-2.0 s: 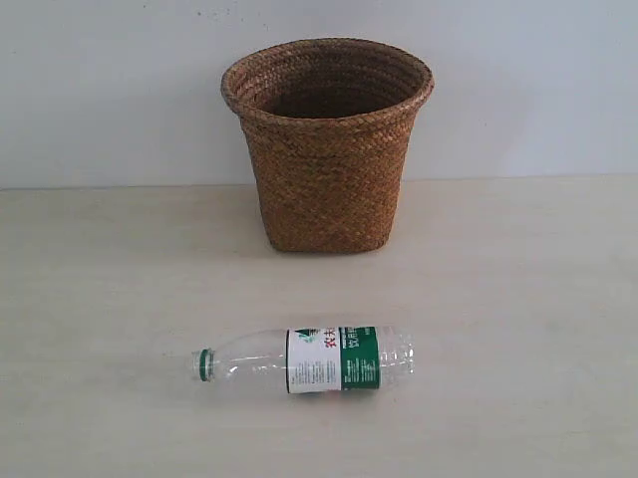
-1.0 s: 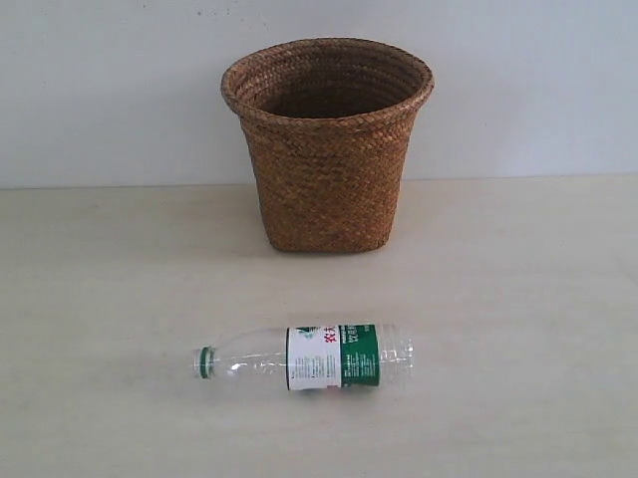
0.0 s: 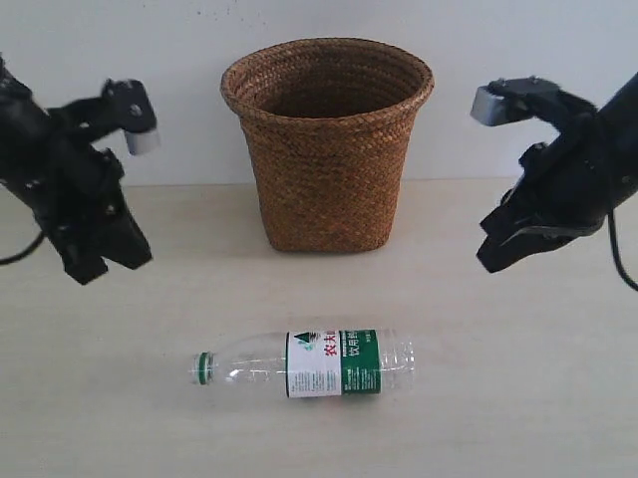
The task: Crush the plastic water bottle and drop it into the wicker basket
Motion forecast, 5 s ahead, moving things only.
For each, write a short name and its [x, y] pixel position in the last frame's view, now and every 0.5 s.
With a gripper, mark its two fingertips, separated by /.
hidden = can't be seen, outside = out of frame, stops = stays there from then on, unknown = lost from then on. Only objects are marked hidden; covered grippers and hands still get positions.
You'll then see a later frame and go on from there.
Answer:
clear plastic water bottle: [307, 363] [307, 363] [307, 360] [308, 361] [309, 364] [309, 359] [308, 349] [306, 339] stops
robot's left gripper: [142, 256]/[143, 260] [206, 313]/[195, 371] [213, 340]/[202, 396] [217, 351]/[208, 397] [213, 369]/[205, 398] [215, 369]/[208, 397] [215, 376]/[207, 404] [214, 351]/[213, 378] [214, 348]/[214, 375] [216, 345]/[215, 372] [218, 343]/[216, 370]
robot's right gripper: [484, 260]/[484, 260] [422, 295]/[422, 295] [408, 302]/[408, 302] [407, 299]/[407, 299] [394, 283]/[394, 283] [366, 319]/[366, 319] [370, 354]/[371, 354] [364, 279]/[364, 279] [344, 320]/[345, 320] [338, 329]/[338, 329] [334, 344]/[334, 344]

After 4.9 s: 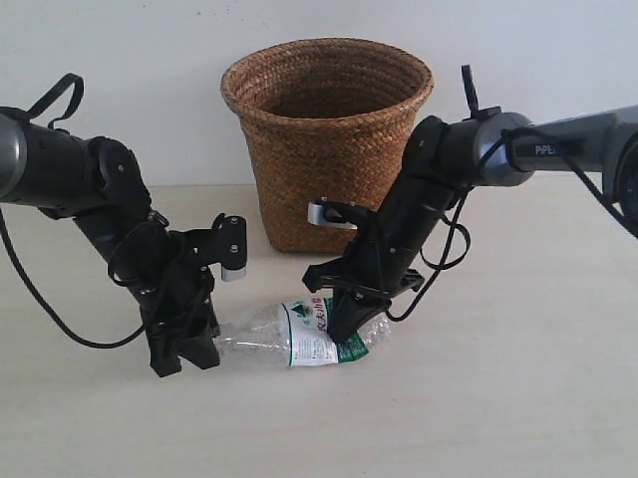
clear plastic water bottle: [300, 335] [316, 343] [313, 350] [312, 355] [313, 355] [314, 350] [315, 345] [316, 344] [316, 344] [319, 329] [303, 160]
robot's left gripper: [218, 343]/[216, 370] [227, 353]/[225, 380] [224, 359]/[221, 386] [224, 358]/[221, 385] [225, 357]/[223, 384] [228, 356]/[226, 383] [227, 356]/[225, 383] [228, 352]/[226, 379] [227, 354]/[225, 382] [207, 333]/[201, 362] [239, 195]/[236, 228]
robot's right gripper: [333, 346]/[333, 346] [307, 294]/[307, 294] [296, 343]/[296, 343] [299, 366]/[300, 366] [304, 359]/[304, 359] [321, 284]/[322, 284] [352, 332]/[352, 332] [352, 355]/[352, 355] [358, 289]/[358, 289] [509, 248]/[509, 248] [521, 295]/[521, 295]

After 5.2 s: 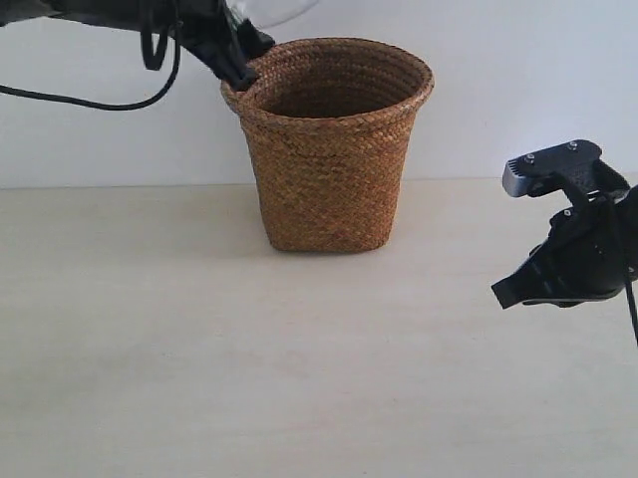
robot's left gripper: outside/[273, 51] [252, 66]/[264, 84] [206, 164]/[207, 167] [114, 235]/[117, 237] [23, 306]/[27, 308] outside outside outside outside outside outside
robot's right gripper: [521, 294]/[521, 294] [521, 288]/[521, 288] [506, 278]/[507, 278] [599, 283]/[599, 283] outside outside outside outside outside stops

